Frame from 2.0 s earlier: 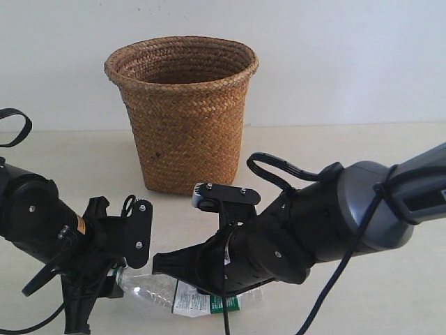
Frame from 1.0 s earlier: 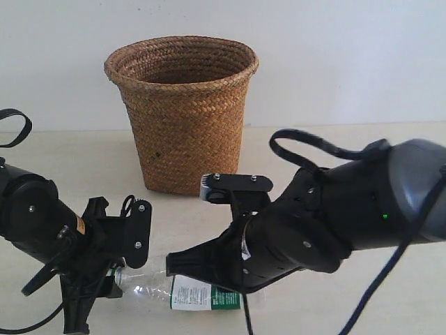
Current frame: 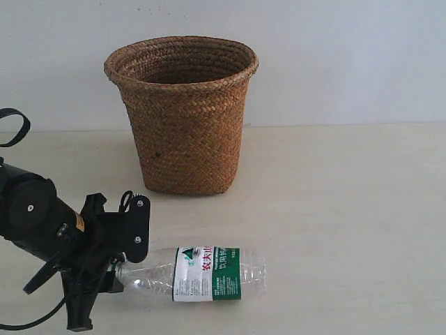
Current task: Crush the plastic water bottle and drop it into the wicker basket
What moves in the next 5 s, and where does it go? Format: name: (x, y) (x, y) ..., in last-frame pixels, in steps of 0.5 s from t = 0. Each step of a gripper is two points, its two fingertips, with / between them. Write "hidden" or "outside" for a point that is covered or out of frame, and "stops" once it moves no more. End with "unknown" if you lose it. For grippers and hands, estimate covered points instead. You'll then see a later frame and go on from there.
clear plastic water bottle: (193, 274) (194, 271) (195, 262) (195, 260) (195, 260) (195, 260) (194, 257) (195, 224) (201, 193) hidden hidden
robot's left gripper: (120, 262)/(118, 289) (122, 260)/(119, 286) (122, 247)/(121, 273) (121, 247)/(119, 274) (121, 247)/(119, 274) (121, 247)/(119, 274) (119, 251)/(117, 277) (112, 213)/(111, 241) (112, 185)/(114, 213) (119, 182)/(124, 210) (86, 21)/(135, 71)

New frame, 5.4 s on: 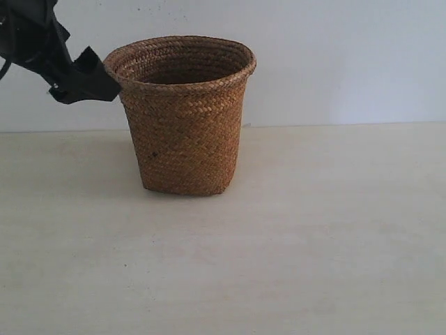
robot's left gripper: (66, 41)/(114, 91) (106, 144)/(112, 147) (137, 222)/(138, 223) (125, 264)/(126, 265) outside outside outside outside outside stops

